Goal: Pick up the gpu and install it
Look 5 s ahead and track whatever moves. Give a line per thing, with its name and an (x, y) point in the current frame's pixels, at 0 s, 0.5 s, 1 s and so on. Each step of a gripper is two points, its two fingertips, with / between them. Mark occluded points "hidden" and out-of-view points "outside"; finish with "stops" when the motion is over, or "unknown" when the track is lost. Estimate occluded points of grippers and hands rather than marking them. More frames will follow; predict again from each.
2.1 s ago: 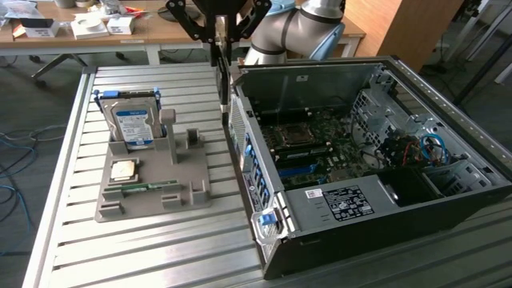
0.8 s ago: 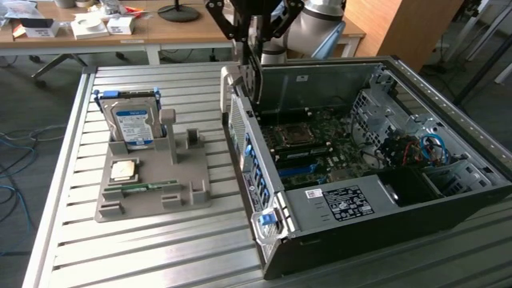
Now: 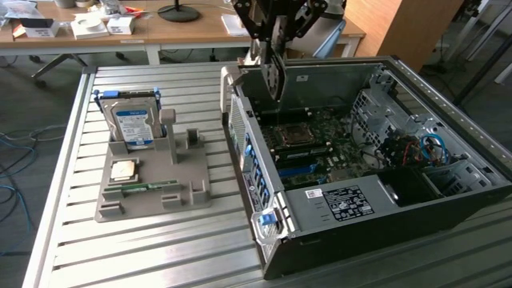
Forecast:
graphics card: (274, 66) (286, 65) (298, 64) (304, 64) (309, 63) (313, 63) (317, 62) (321, 62) (325, 62) (328, 62) (332, 61)
gripper: (276, 60)/(266, 60) (289, 59)/(280, 60) (301, 58)/(291, 59) (312, 57)/(302, 58) (319, 57)/(310, 57) (319, 57)/(310, 57) (319, 57)/(310, 57) (320, 57)/(311, 57) (325, 56)/(316, 57) (332, 56)/(324, 56) (337, 56)/(328, 56)

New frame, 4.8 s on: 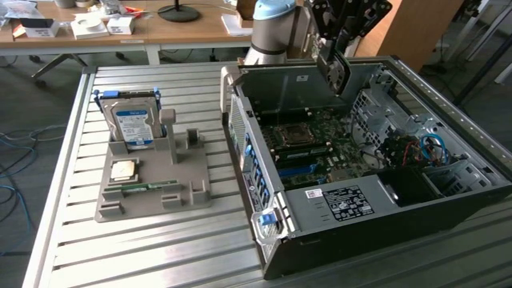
graphics card: (330, 62) (333, 61) (336, 61) (338, 61) (338, 61) (338, 61) (339, 61) (342, 61) (346, 60) (351, 59) (355, 59)
gripper: (336, 56)/(327, 56) (339, 56)/(330, 56) (341, 55)/(332, 56) (342, 55)/(334, 56) (342, 55)/(334, 56) (343, 55)/(334, 56) (343, 55)/(335, 56) (346, 55)/(338, 55) (352, 55)/(344, 55) (357, 54)/(349, 55) (361, 54)/(353, 54)

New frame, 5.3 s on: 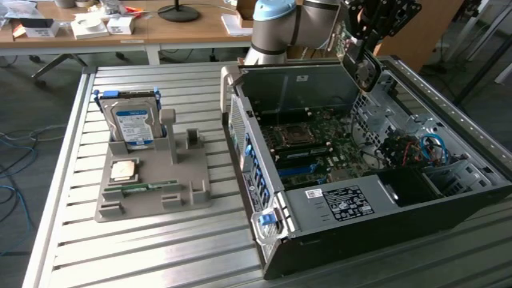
graphics card: (358, 58) (357, 59) (356, 62) (353, 66) (354, 67) stops
gripper: (364, 54)/(356, 54) (364, 54)/(356, 54) (363, 57)/(354, 58) (361, 62)/(353, 63) (360, 64)/(352, 65) (361, 66)/(354, 66) stops

